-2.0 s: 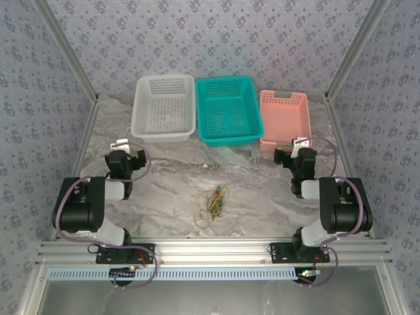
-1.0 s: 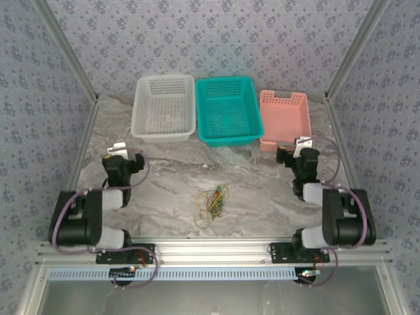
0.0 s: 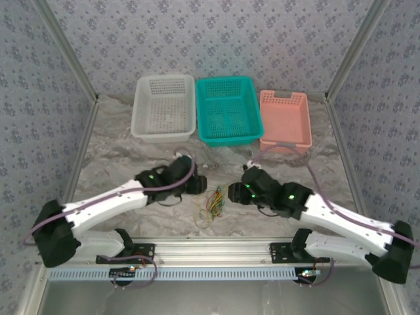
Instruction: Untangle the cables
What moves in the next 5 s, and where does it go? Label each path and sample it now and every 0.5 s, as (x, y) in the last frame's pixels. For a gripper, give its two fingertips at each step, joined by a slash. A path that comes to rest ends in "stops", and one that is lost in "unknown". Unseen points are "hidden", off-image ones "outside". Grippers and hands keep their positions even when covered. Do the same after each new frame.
green cable: (217, 201) (217, 201) (220, 199) (235, 181) (225, 182) (222, 183) (219, 182) (217, 176) (214, 175) (214, 183) (216, 185)
green cable: (216, 203) (216, 203) (219, 201) (235, 183) (224, 183) (220, 183) (215, 182) (206, 180) (200, 180) stops
red cable: (215, 201) (215, 201) (219, 198) (234, 182) (224, 182) (219, 182) (215, 181) (209, 179) (203, 180) (204, 187) (205, 183)
yellow cable: (210, 207) (210, 208) (215, 207) (218, 186) (211, 192) (209, 192) (207, 191) (202, 189) (197, 188) stops
robot's left gripper: (190, 182)/(203, 182) (197, 201)/(208, 201) (206, 197)/(206, 197) (191, 174)/(191, 174) (200, 177)/(212, 177) (210, 176)/(218, 176) (205, 176)/(205, 176) (198, 174)/(198, 174) (193, 171)/(193, 171) (195, 180)/(195, 180) (200, 177)/(200, 177)
robot's right gripper: (232, 190)/(243, 190) (219, 203)/(227, 206) (225, 199)/(225, 199) (241, 184)/(242, 184) (230, 184)/(230, 184) (225, 182)/(225, 182) (235, 177)/(235, 177) (252, 167)/(252, 167) (256, 169)/(256, 169) (251, 175)/(258, 179) (226, 173)/(235, 177)

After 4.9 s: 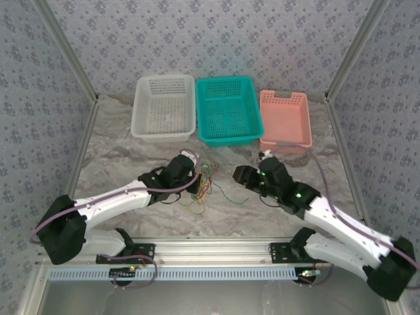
green cable: (215, 186) (218, 179) (221, 171) (224, 163) (226, 165) (226, 165) (225, 164) (223, 162) stops
green cable: (201, 183) (198, 180) (195, 176) (192, 173) (193, 175) (192, 177) stops
red cable: (205, 184) (201, 180) (197, 176) (193, 173) (194, 175) (191, 178) (189, 182) stops
yellow cable: (198, 192) (191, 189) (185, 187) (178, 184) stops
robot's left gripper: (198, 177)/(198, 177) (202, 175)/(203, 175) (197, 164)/(197, 164) (175, 161)/(175, 161) (173, 165)/(175, 165) (179, 158)/(193, 157) (209, 165)/(221, 170) (214, 170)/(216, 171) (214, 166)/(214, 166) (214, 168)/(214, 168) (215, 170)/(215, 170)
robot's right gripper: (235, 172)/(244, 177) (210, 171)/(218, 175) (226, 160)/(226, 161) (253, 154)/(253, 155) (251, 160)/(251, 160) (249, 160)/(250, 160) (239, 157)/(239, 157) (238, 163)/(238, 163) (239, 161)/(249, 161) (250, 156)/(257, 158) (228, 151)/(238, 150)

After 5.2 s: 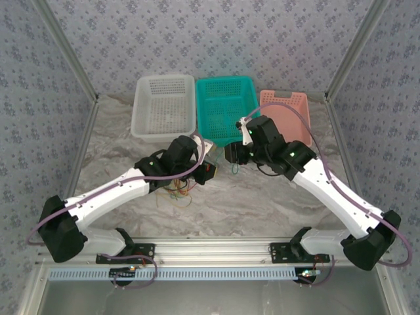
green cable: (224, 159) (222, 161) (236, 153) (256, 146) (264, 139) (265, 139) (267, 144) (257, 136) (255, 133) (270, 127) (287, 116)
robot's left gripper: (215, 170)/(215, 170) (216, 171)/(216, 171) (217, 174)/(217, 174) (233, 191)/(233, 191) (236, 188)/(236, 188) (237, 185)/(237, 185) (239, 183)/(239, 183) (223, 175)/(223, 175) (229, 172)/(229, 172) (235, 177)/(235, 177) (208, 171)/(222, 170)
robot's right gripper: (227, 151)/(236, 150) (230, 151)/(230, 151) (260, 127)/(260, 127) (285, 99)/(285, 100) (295, 93)/(295, 94) (288, 89)/(290, 91) (303, 99)/(315, 111) (312, 120)/(324, 135) (245, 139)/(256, 150) (246, 134)/(246, 135) (286, 108)/(287, 108)

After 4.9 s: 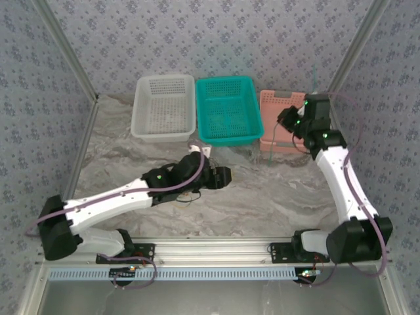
green cable: (288, 118) (285, 110) (279, 123) (279, 121) (280, 120) (280, 119) (278, 120) (279, 119) (279, 122) (280, 125) (282, 128)
robot's left gripper: (216, 174)/(229, 173) (189, 178)/(202, 178) (182, 182)/(194, 181) (180, 182)/(193, 182) (179, 183)/(192, 183) (166, 186)/(180, 183) (167, 186)/(180, 184) (184, 179)/(196, 180) (188, 173)/(199, 176) stops
robot's right gripper: (280, 116)/(281, 116) (281, 111)/(281, 111) (272, 125)/(273, 126) (271, 127)/(275, 130) (281, 106)/(290, 113) (298, 110)/(307, 118) (285, 119)/(295, 125) (286, 106)/(291, 109) (290, 111)/(290, 111) (291, 112)/(292, 112) (290, 122)/(291, 122)

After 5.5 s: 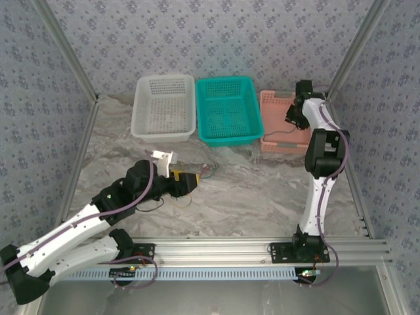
green cable: (191, 179) (191, 179) (191, 179) (191, 179) (191, 179) (191, 179) (191, 179) (191, 179) (202, 172) (220, 164) (228, 162)
red cable: (189, 183) (189, 183) (189, 183) (189, 183) (189, 183) (189, 183) (189, 183) (189, 183) (184, 180) (186, 172) (192, 176)
yellow cable: (177, 187) (177, 187) (177, 187) (177, 187) (177, 187) (177, 187) (177, 188) (178, 188) (176, 188) (178, 179) (187, 178)
robot's left gripper: (187, 174)/(198, 176) (186, 169)/(199, 170) (152, 190)/(168, 186) (160, 193)/(175, 188) (164, 188)/(179, 183) (162, 184)/(176, 179) (161, 186)/(175, 181) (166, 187)/(179, 182) (175, 181)/(175, 181) (180, 171)/(180, 171) (178, 176)/(184, 175)
robot's right gripper: (291, 122)/(299, 126) (292, 114)/(304, 120) (207, 191)/(219, 192) (209, 171)/(219, 175) (212, 170)/(221, 172) (209, 166)/(219, 168) (209, 160)/(214, 162) (213, 164)/(214, 164) (241, 159)/(241, 159) (270, 151)/(270, 151) (272, 151)/(272, 152)

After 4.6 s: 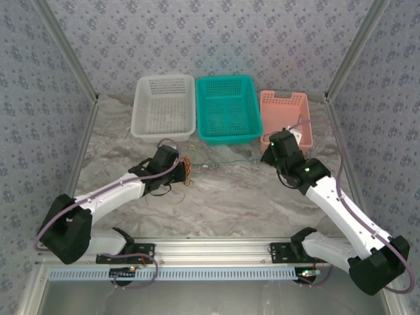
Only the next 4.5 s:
green cable: (223, 163) (230, 162) (237, 162) (243, 162) (250, 161) (246, 162) (229, 168) (223, 170) (221, 171) (218, 172)
red cable: (186, 171) (195, 178) (213, 189) (226, 194) (219, 194) (204, 193) (201, 180) (199, 176) (198, 174) (196, 172)
yellow cable: (178, 177) (191, 178) (208, 179) (217, 182) (209, 179) (199, 170) (194, 164) (193, 162) stops
robot's left gripper: (181, 172)/(181, 172) (172, 179)/(179, 178) (172, 182)/(182, 181) (209, 188)/(223, 191) (204, 190)/(204, 190) (183, 184)/(183, 184) (175, 175)/(175, 175) (175, 172)/(175, 172) stops
robot's right gripper: (274, 150)/(274, 150) (276, 152)/(276, 152) (278, 153)/(278, 153) (280, 154)/(281, 155) (300, 145)/(300, 146) (296, 147)/(296, 147) (272, 176)/(274, 178) (259, 160)/(267, 162) (220, 157)/(231, 153) (204, 158)/(213, 153)

